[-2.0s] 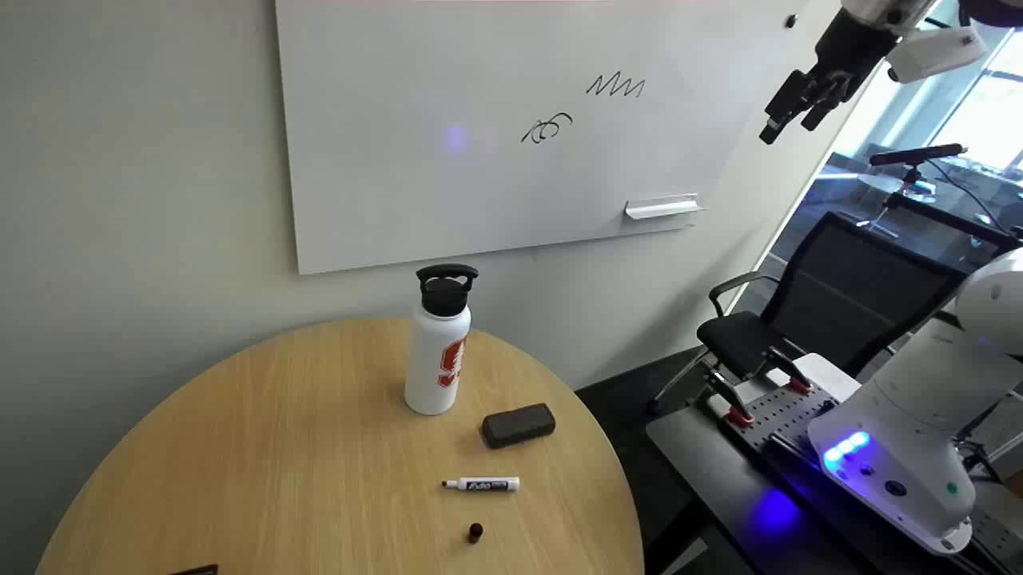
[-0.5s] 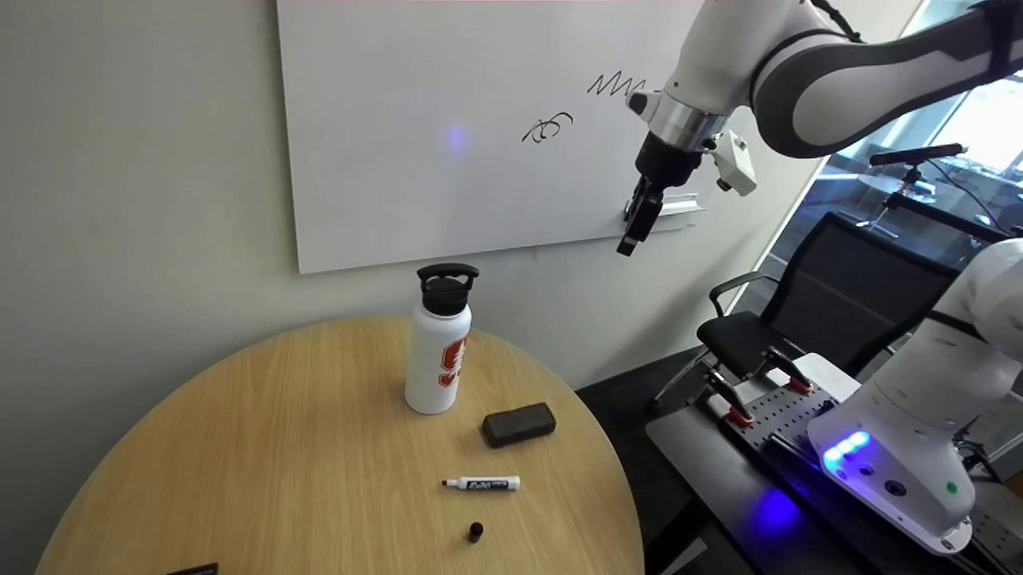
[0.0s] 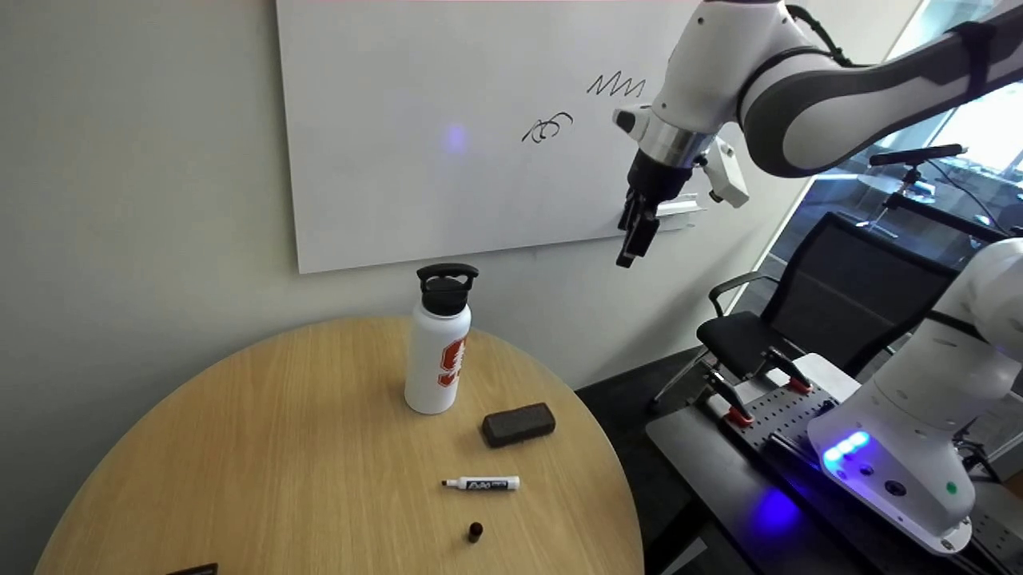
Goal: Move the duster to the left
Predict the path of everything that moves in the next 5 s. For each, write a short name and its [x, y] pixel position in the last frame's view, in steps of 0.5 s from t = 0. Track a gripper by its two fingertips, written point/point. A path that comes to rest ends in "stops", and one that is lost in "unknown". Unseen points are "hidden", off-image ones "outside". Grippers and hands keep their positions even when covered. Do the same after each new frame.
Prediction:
black whiteboard duster: [518, 425] [518, 425] [518, 425] [518, 425] [518, 425] [518, 425] [518, 425] [518, 425] [518, 425] [519, 428] [533, 441]
gripper: [622, 229]/[622, 263] [578, 308]/[596, 349] [568, 323]/[589, 364] [548, 344]/[578, 384] [529, 365]/[557, 402] [518, 376]/[543, 414] [520, 391]/[545, 429] [521, 400]/[546, 438] [516, 410]/[532, 434] [515, 413]/[529, 434] [533, 426]/[551, 449]

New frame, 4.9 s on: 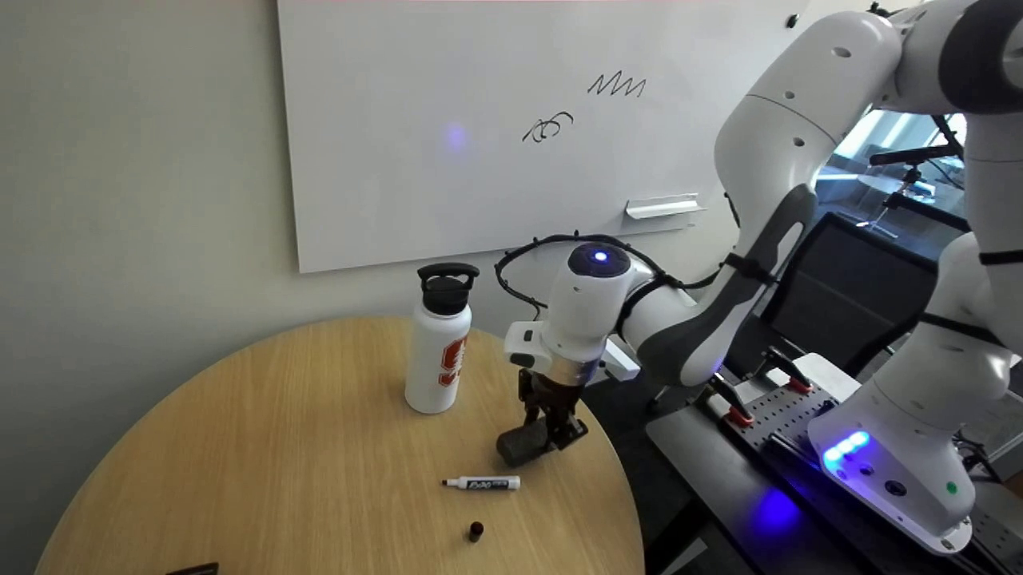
black whiteboard duster: [531, 439] [546, 455] [531, 476] [495, 482] [460, 489] [425, 499] [393, 528] [375, 538] stops
gripper: [530, 425]/[547, 447] [543, 436]/[566, 460] [521, 452]/[552, 472] [460, 437]/[493, 452] [432, 460]/[467, 472] [409, 477]/[445, 486] [376, 505]/[414, 509] [347, 513]/[410, 515] [333, 501]/[409, 503] [383, 462]/[463, 474] [483, 407]/[556, 446]

